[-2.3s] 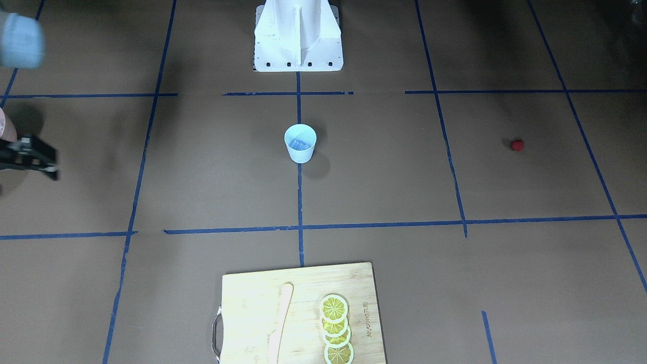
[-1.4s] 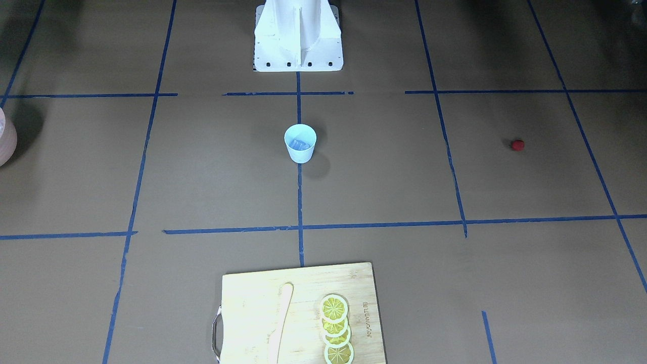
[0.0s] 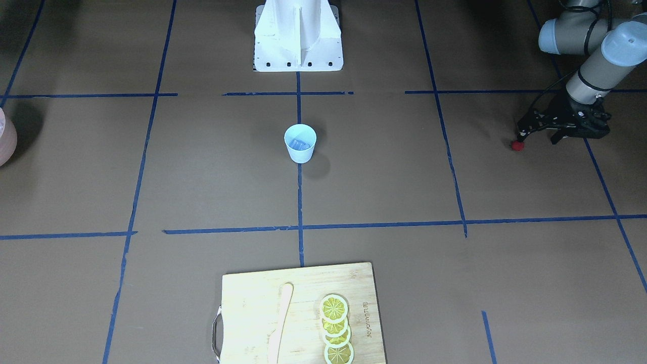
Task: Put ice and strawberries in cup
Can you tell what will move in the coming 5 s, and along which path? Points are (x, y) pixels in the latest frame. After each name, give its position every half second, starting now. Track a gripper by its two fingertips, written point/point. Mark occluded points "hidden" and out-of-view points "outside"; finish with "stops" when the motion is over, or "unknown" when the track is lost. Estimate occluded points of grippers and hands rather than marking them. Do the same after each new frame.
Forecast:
red strawberry: (517, 145) (517, 145) (517, 145) (517, 145) (517, 145) (499, 140) (473, 133) (447, 125) (396, 126) (341, 127) (311, 126)
robot's left gripper: (552, 144)/(520, 142) (540, 145)/(510, 143) (535, 148)/(505, 145) (532, 151)/(503, 149) (521, 153)/(508, 152) (518, 151)/(508, 151) (508, 141)/(497, 141) (465, 137)/(452, 136) (396, 130)/(383, 127) (349, 136)/(336, 134) (309, 139)/(296, 138)

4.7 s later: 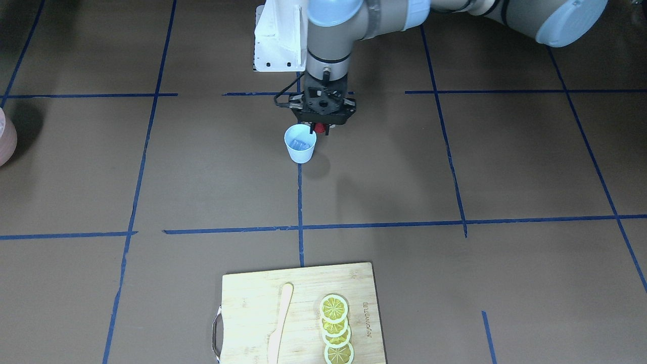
red strawberry: (319, 127) (305, 126) (305, 134) (306, 143) stops
robot's left gripper: (329, 138)/(316, 137) (305, 138)/(292, 137) (312, 136)/(284, 134) (333, 135)/(295, 130) (442, 153)/(402, 141) (590, 162)/(545, 146) outside/(640, 127) outside outside stops

